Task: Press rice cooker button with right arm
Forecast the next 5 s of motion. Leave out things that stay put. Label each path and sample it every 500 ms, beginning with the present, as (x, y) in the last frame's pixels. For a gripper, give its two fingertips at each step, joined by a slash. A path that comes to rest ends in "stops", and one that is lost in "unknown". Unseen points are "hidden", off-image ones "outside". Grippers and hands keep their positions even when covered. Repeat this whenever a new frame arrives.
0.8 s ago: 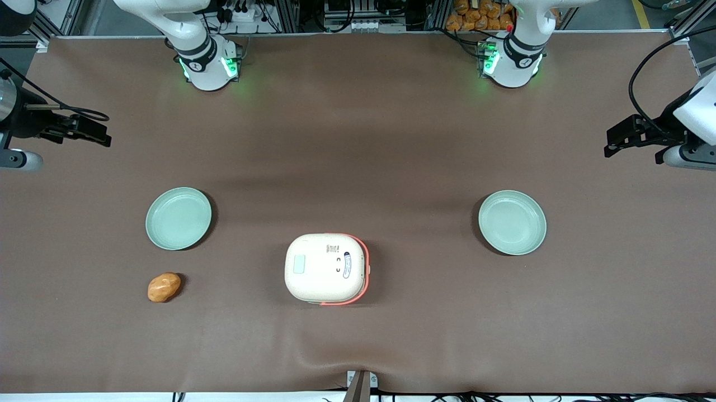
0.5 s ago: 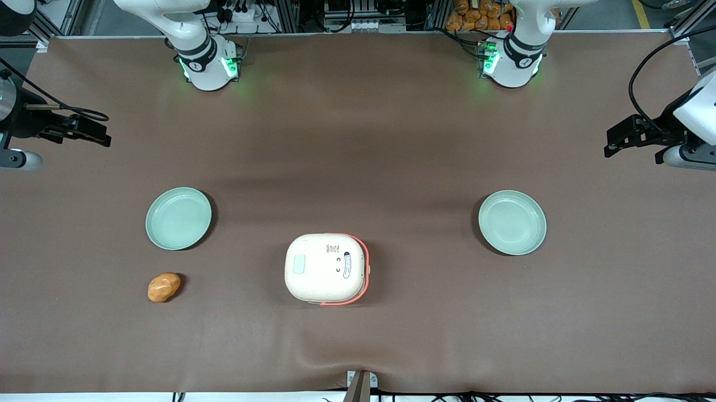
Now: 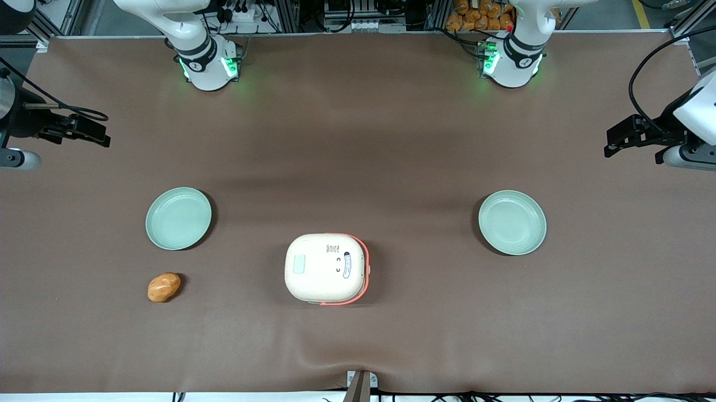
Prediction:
gripper: (65, 140)/(108, 143) (66, 140)/(110, 143) (103, 142)/(144, 142) (180, 170)/(222, 161) (249, 210)/(275, 203) (282, 254)/(284, 253) (291, 274)/(292, 274) (298, 277)/(298, 277) stops

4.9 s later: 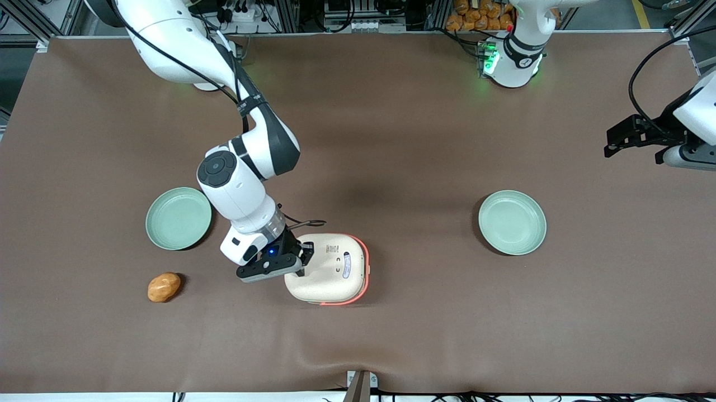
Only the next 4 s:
white rice cooker lid: (326, 268) (325, 268) (325, 268) (325, 268) (326, 268) (325, 267) (325, 263) (351, 260) (355, 260)
gripper: (301, 274)/(302, 274) (301, 275)/(301, 275) (301, 275)/(302, 275) (302, 275)/(302, 275) (302, 274)/(303, 274) (303, 267)/(303, 267) (294, 257)/(301, 256) (249, 232)/(284, 224) (177, 172)/(217, 166)

